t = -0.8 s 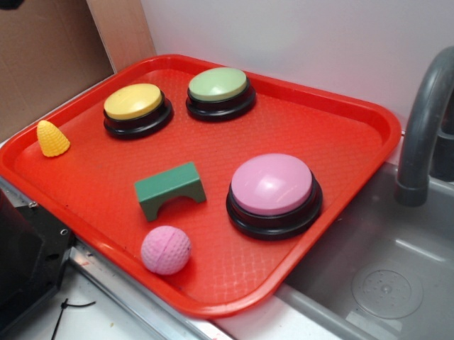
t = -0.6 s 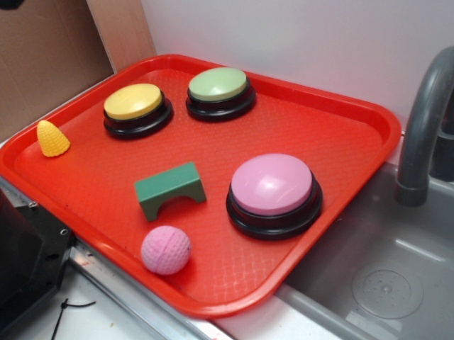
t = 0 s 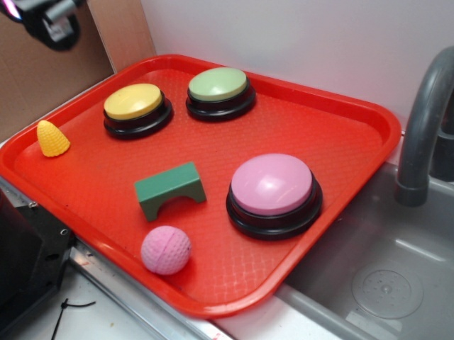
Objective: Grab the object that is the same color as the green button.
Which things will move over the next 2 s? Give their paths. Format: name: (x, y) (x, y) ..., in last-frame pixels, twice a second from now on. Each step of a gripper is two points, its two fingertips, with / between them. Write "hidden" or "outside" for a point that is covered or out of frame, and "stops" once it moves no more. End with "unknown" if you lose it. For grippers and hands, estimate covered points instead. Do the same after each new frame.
green arch block: (170, 190) (170, 190) (170, 190) (170, 190) (161, 186)
robot's right gripper: (33, 20)/(66, 38) (119, 87)/(145, 121) (151, 148)/(177, 182) (162, 177)/(190, 212) (168, 185)/(190, 212)

